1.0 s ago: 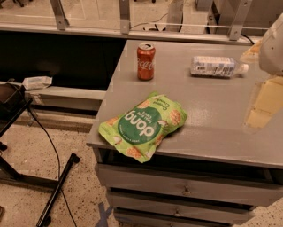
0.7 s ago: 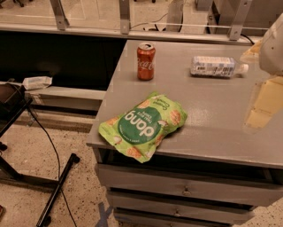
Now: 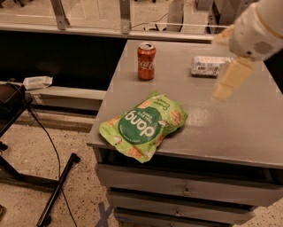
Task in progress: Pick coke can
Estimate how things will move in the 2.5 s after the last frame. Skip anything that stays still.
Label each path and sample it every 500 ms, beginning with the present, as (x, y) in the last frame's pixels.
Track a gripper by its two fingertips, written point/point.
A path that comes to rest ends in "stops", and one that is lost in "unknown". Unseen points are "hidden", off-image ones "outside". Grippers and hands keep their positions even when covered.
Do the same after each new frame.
robot gripper with yellow fingers: (218, 101)/(213, 42) (184, 71)/(189, 18) (162, 60)/(175, 12) (144, 60)/(161, 17) (138, 63)/(151, 26) (135, 65)/(148, 28)

